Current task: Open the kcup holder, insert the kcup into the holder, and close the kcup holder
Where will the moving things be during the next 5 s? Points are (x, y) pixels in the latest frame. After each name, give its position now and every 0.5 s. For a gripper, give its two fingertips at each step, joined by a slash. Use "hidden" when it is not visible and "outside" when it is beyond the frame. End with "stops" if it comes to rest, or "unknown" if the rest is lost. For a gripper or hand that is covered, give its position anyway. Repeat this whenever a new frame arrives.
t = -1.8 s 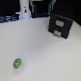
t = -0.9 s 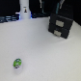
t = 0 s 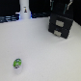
black k-cup holder drawer with silver handle: (62, 18) (62, 18) (62, 18) (62, 18) (62, 18) (62, 18) (62, 19) (61, 22) (60, 25) (59, 29) (59, 31)
white robot gripper with teal finger pads: (52, 10)/(64, 14) (55, 12)/(66, 16) (56, 18)/(66, 22) (55, 22)/(66, 26) (55, 24)/(65, 28) (56, 24)/(64, 27) (55, 25)/(64, 28) (54, 28)/(63, 31) (53, 32)/(62, 36) (51, 37)/(61, 41) (49, 40)/(61, 46)

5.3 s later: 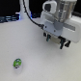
white robot gripper with teal finger pads: (47, 41)/(61, 49) (41, 43)/(53, 55) (32, 45)/(42, 60) (21, 51)/(26, 66) (18, 55)/(20, 69) (17, 57)/(17, 72) (17, 61)/(16, 73) (18, 62)/(17, 69) (19, 53)/(19, 61) (21, 45)/(21, 53) (29, 35)/(31, 41)

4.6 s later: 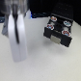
white k-cup with green lid: hidden hidden (47, 20) (52, 18) (60, 15) (64, 16) (64, 16) (63, 18) (62, 20) (61, 21) (60, 22)
white robot gripper with teal finger pads: (21, 43)/(22, 51) (31, 32)/(34, 39) (40, 21)/(46, 27) (48, 16)/(56, 20) (56, 14)/(64, 17) (60, 15)/(67, 18) (60, 15)/(68, 18) (59, 17)/(66, 20) (58, 19)/(65, 22) (58, 21)/(65, 23) (57, 22)/(64, 24)

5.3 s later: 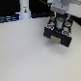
white k-cup with green lid: (60, 23) (59, 26) (59, 27) (59, 27) (59, 27) (59, 27) hidden hidden hidden hidden hidden
black k-cup holder drawer with silver handle: (59, 31) (59, 32) (59, 31) (59, 31) (59, 31) (59, 31) (59, 31) (59, 30) (59, 29) stops
white robot gripper with teal finger pads: (56, 23)/(63, 25) (56, 26)/(63, 28) (55, 23)/(68, 27) (55, 22)/(69, 25) (52, 25)/(66, 30) (50, 33)/(65, 39) (50, 40)/(64, 44) (53, 42)/(63, 45) (60, 42)/(62, 42) stops

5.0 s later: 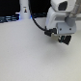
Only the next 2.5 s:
black k-cup holder drawer with silver handle: (59, 29) (59, 29) (60, 27) (60, 24) (61, 21) (62, 19)
white robot gripper with teal finger pads: (60, 42)/(62, 42) (58, 43)/(63, 42) (58, 42)/(68, 40) (59, 37)/(69, 36) (60, 32)/(69, 31) (61, 27)/(70, 26)

